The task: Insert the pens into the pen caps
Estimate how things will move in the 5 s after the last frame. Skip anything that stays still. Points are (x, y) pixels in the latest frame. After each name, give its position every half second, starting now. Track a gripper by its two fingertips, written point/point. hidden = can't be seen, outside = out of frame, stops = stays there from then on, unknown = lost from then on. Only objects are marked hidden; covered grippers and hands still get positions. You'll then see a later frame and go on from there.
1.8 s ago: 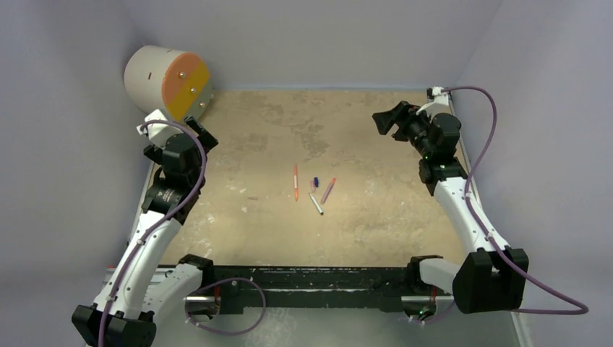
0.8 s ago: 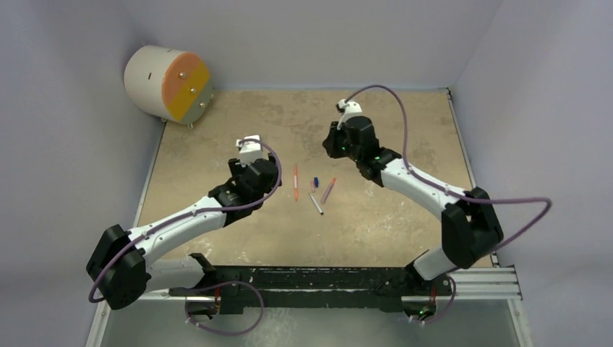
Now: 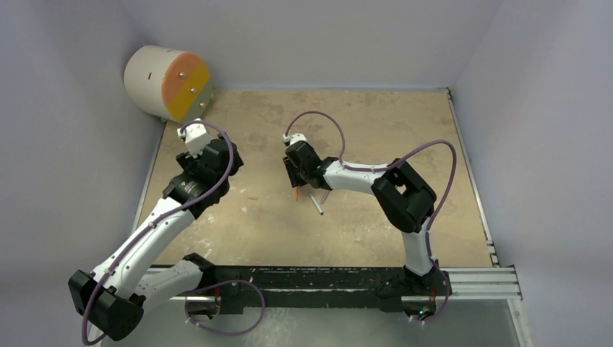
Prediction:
orange pen: (296, 183) (295, 182) (294, 180) (292, 164) (292, 157) (297, 164) (297, 163) (290, 154) (289, 135) (291, 125) (294, 124)
robot's left gripper: (203, 166)/(229, 153) (202, 168)/(227, 155) (206, 167)/(230, 155) (245, 159)/(266, 152) (267, 148)/(281, 147) (283, 149)/(295, 149) (288, 144)/(290, 144) (282, 137)/(284, 137) (277, 119)/(277, 118) (284, 111)/(284, 112) (290, 111)/(291, 111)
robot's right gripper: (293, 179)/(302, 175) (295, 182)/(298, 180) (295, 182)/(295, 182) (291, 157)/(292, 157) (290, 156)/(291, 155) (290, 157)/(290, 157) (292, 159)/(293, 159) (294, 153)/(310, 140) (321, 130)/(326, 121) (316, 134)/(316, 125) (316, 131)/(316, 131)

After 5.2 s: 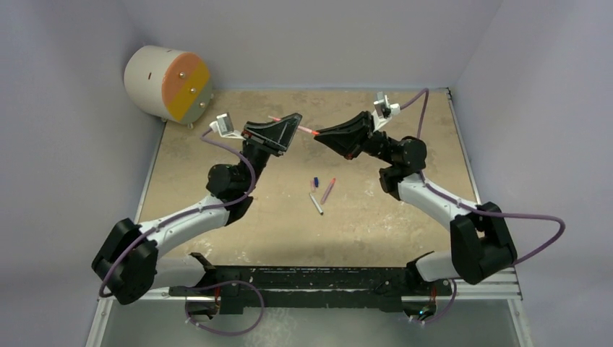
orange pen: (294, 125) (309, 141) (311, 156) (311, 171) (316, 169) (327, 151) (333, 142) (331, 143) (331, 145) (267, 117) (207, 115)
robot's left gripper: (297, 112)/(299, 113) (278, 106)/(297, 116) (293, 148)/(305, 167) (305, 170)/(311, 185) (309, 184)/(310, 186) (323, 156)/(323, 158) (334, 154)/(335, 156) (332, 156)/(335, 165) (334, 156)/(335, 158) (273, 122)/(275, 123) (211, 126)/(213, 125)
robot's right gripper: (316, 133)/(316, 133) (330, 147)/(330, 147) (329, 163)/(329, 162) (327, 170)/(327, 170) (325, 174)/(327, 166) (328, 150)/(334, 133) (325, 132)/(325, 131) (322, 135)/(322, 134) (320, 140)/(320, 138) (323, 143)/(334, 131) (273, 187)/(277, 183)

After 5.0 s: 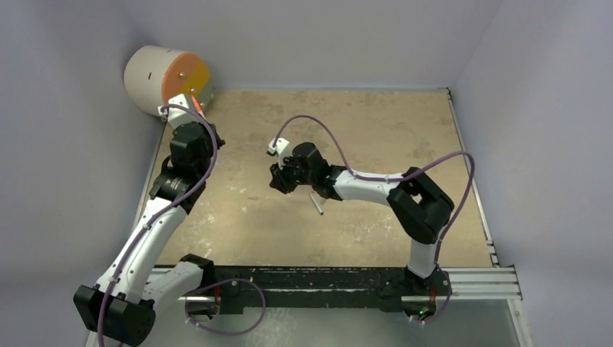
orange pen: (202, 115) (199, 123) (195, 123) (197, 124) (199, 124) (211, 123) (283, 149) (305, 163) (312, 168) (310, 162) (311, 160)
translucent orange pen cap: (253, 198) (253, 198) hidden hidden hidden hidden (301, 133) (303, 128) (305, 120) stops
robot's left gripper: (211, 126)/(213, 125) (209, 135)/(211, 134) (203, 134)/(205, 133) (206, 135)/(209, 134) (207, 135)/(209, 134) (219, 134)/(221, 133) (296, 153)/(296, 154) (315, 165)/(315, 167) (322, 171)/(323, 172) (320, 164)/(321, 166) (323, 162)/(323, 164)
robot's right gripper: (270, 185)/(274, 180) (249, 191)/(253, 184) (250, 196)/(254, 189) (249, 198)/(252, 192) (249, 197)/(249, 197) (280, 170)/(280, 170) (299, 134)/(299, 134) (303, 128)/(303, 128) (305, 120)/(305, 119) stops

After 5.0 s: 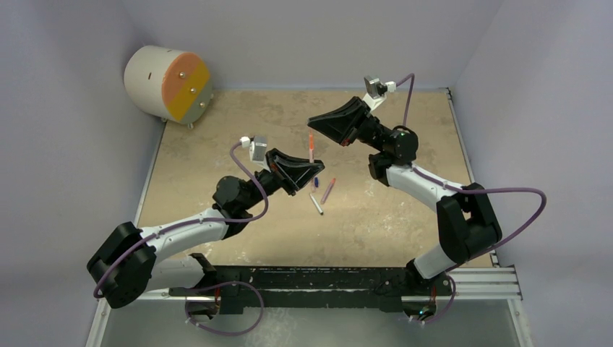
orange pen: (311, 160) (312, 161) (314, 161) (314, 161) (313, 161) (312, 160) (312, 158) (313, 153) (314, 149) stops
robot's left gripper: (323, 162)/(324, 164) (323, 163)/(324, 165) (325, 164)/(326, 166) (324, 163)/(325, 165) (324, 163)/(324, 164) (322, 162)/(323, 163) (322, 158)/(323, 160) (322, 152)/(323, 153) (322, 147)/(323, 148) stops

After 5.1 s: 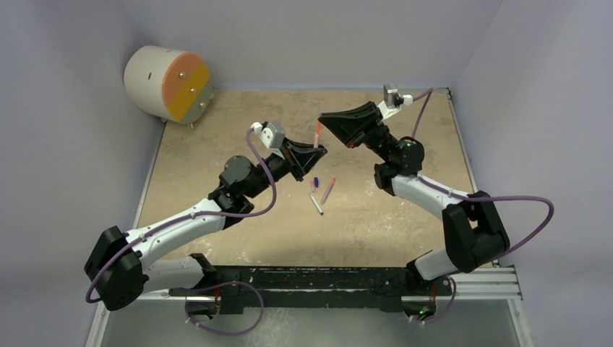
orange pen: (315, 146) (315, 145) (315, 144) (316, 146) (315, 154) (299, 137) hidden hidden hidden (251, 169) (251, 169)
translucent orange pen cap: (319, 118) (320, 118) (320, 117) (318, 120) (317, 130) (300, 116) hidden hidden hidden (251, 183) (251, 183)
robot's left gripper: (324, 145)/(325, 146) (323, 144)/(325, 146) (322, 145)/(324, 147) (328, 149)/(330, 151) (326, 160)/(327, 163) (302, 137)/(304, 139) (276, 159)/(278, 159) (264, 164)/(266, 164) (248, 171)/(252, 171) (245, 172)/(252, 172) (253, 127)/(263, 127)
robot's right gripper: (317, 119)/(317, 119) (318, 120)/(318, 119) (317, 120)/(317, 120) (316, 118)/(316, 118) (311, 137)/(308, 125) (341, 142)/(343, 137) (339, 148)/(340, 144) (329, 161)/(330, 157) (329, 161)/(330, 158) (329, 160)/(330, 156) (320, 161)/(320, 161)

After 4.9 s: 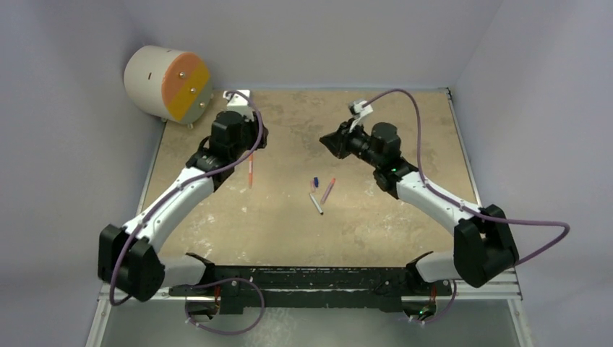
white pen: (316, 203) (316, 203) (316, 203) (314, 181) (311, 154) (309, 128) (306, 130) (304, 134) (307, 135) (312, 137) (315, 139)
robot's left gripper: (256, 131)/(266, 131) (250, 137)/(262, 136) (247, 139)/(259, 138) (251, 139)/(261, 138) (284, 139)/(287, 142) (297, 133)/(296, 138) (305, 137)/(304, 142) (309, 139)/(308, 143) (310, 141)/(310, 141) (317, 143)/(317, 143) (318, 145)/(319, 146)
robot's right gripper: (321, 139)/(323, 138) (313, 197)/(320, 193) (311, 199)/(316, 195) (307, 191)/(307, 190) (310, 121)/(310, 121) (309, 116)/(309, 116) (305, 119)/(305, 119) (302, 121)/(302, 121) (302, 122)/(303, 120) (302, 122)/(307, 115) (306, 125)/(307, 125)

